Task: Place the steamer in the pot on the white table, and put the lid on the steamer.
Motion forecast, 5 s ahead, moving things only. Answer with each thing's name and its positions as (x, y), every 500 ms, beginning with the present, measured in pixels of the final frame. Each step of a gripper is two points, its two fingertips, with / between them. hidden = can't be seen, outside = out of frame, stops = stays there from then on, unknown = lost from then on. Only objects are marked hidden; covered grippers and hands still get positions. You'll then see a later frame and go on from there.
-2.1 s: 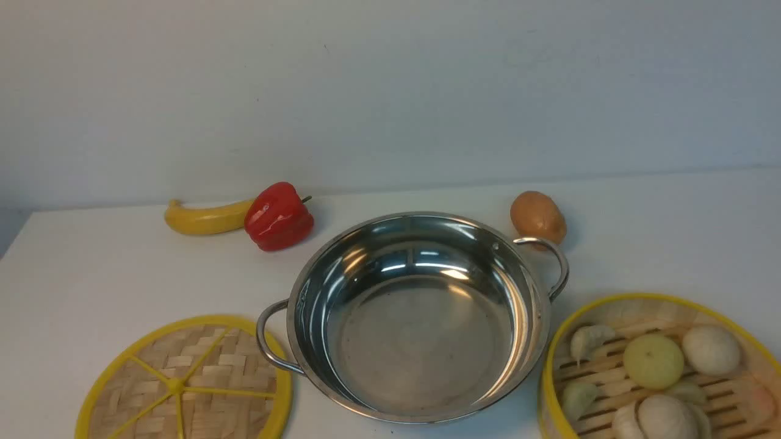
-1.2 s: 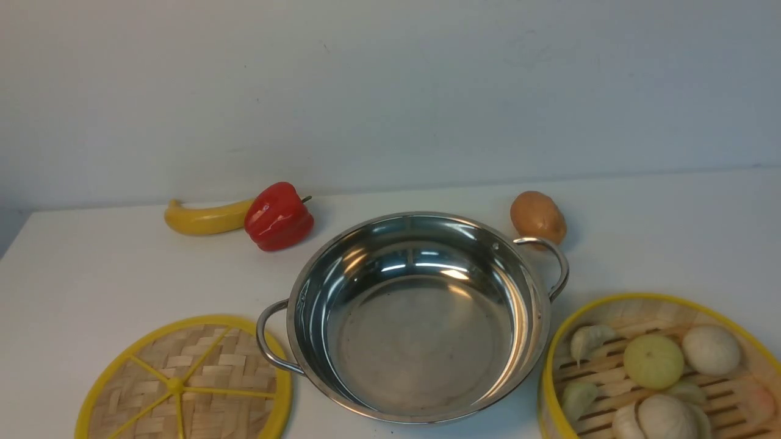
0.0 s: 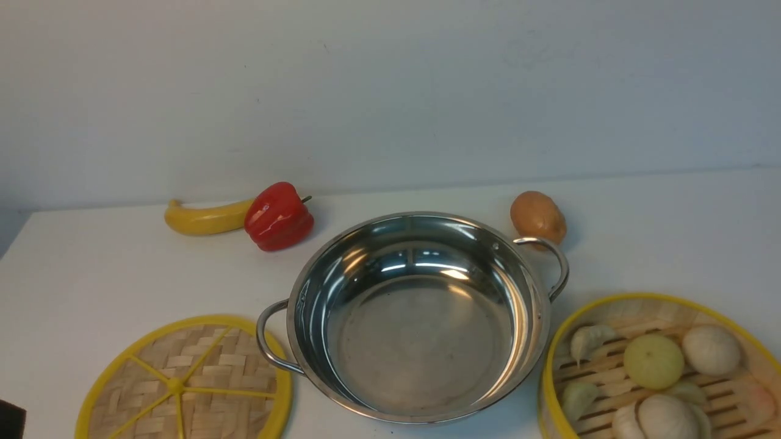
yellow-rimmed bamboo steamer with dumplings: (668, 390) (668, 390) (668, 390) (668, 390) (668, 390) (668, 390) (682, 372) (706, 342) (730, 312) (678, 246) (500, 225)
robot's left gripper: outside/(12, 412) outside outside/(31, 433) outside outside outside stops
robot's right gripper: outside outside outside outside outside outside outside outside outside outside (590, 200)/(596, 200)

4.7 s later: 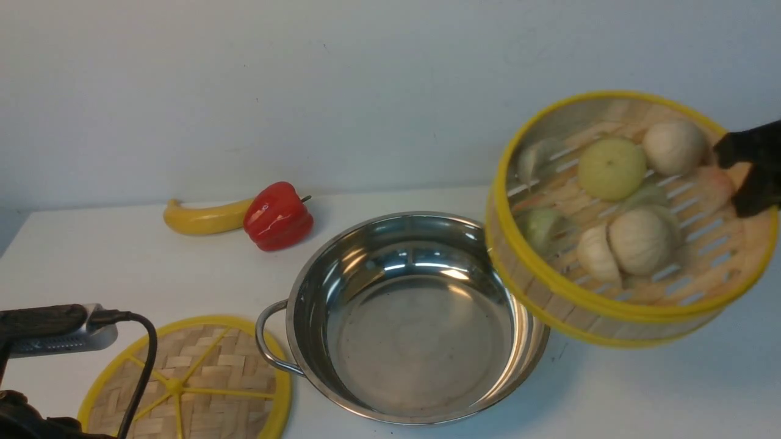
yellow-rimmed bamboo steamer with dumplings: (631, 218) (412, 229) (406, 271) (414, 284) (414, 296) (414, 307) stops
robot's left gripper: outside outside outside outside outside outside outside outside outside outside/(106, 434) (112, 394)/(141, 387)
robot's right gripper: (737, 207)/(744, 207) (510, 207)/(516, 206) (496, 243)/(502, 242) (500, 253)/(505, 252) (499, 271)/(504, 269) (499, 276)/(504, 275) (495, 278)/(504, 276) (483, 278)/(504, 274) (480, 265)/(501, 261) (489, 187)/(510, 181) outside

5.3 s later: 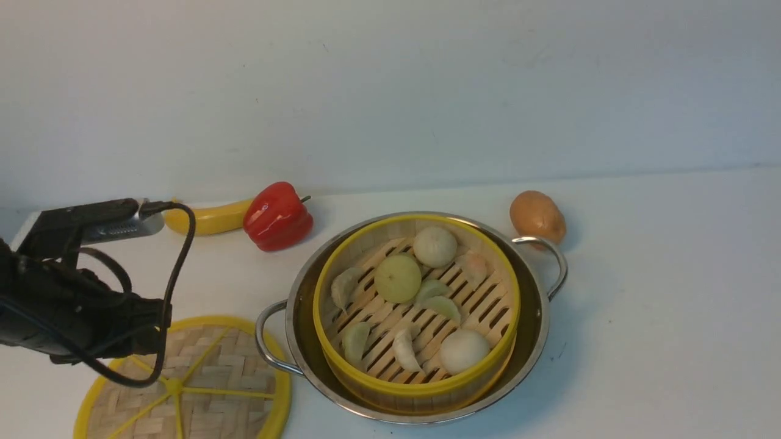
yellow-rimmed woven bamboo lid: (182, 394) (182, 394) (179, 394) (185, 379) (262, 307) (340, 235) (397, 248) (421, 266) (411, 280) (409, 291) (410, 300)
robot's left gripper: (138, 342)/(164, 336) (160, 375)/(184, 370) (188, 370)/(211, 368) (162, 385)/(176, 385) (72, 290)/(89, 291) (324, 180)/(338, 184) (407, 217)/(420, 222) (432, 227)/(445, 231) (418, 233)/(431, 238) (414, 250)/(427, 255) (417, 266)/(430, 271)

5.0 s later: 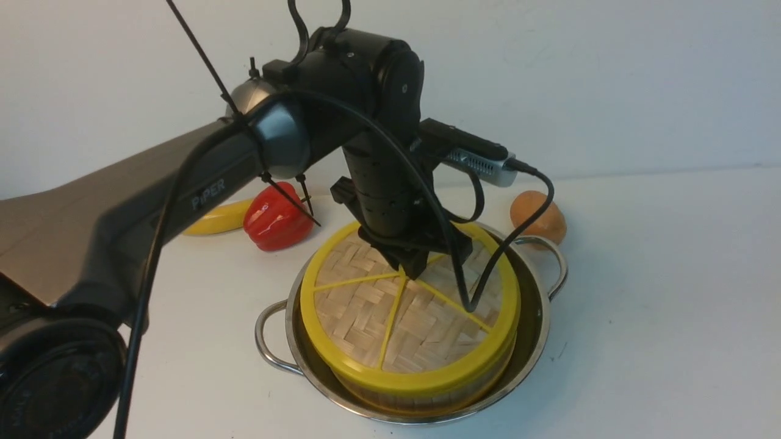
robot's left gripper: (417, 266)/(430, 271) (423, 262)/(436, 267) (421, 270)/(434, 274) (420, 266)/(433, 271) (416, 263)/(434, 271) (385, 184)/(429, 204) (193, 94)/(193, 94) (44, 295)/(47, 297) (15, 296)/(23, 299) outside outside

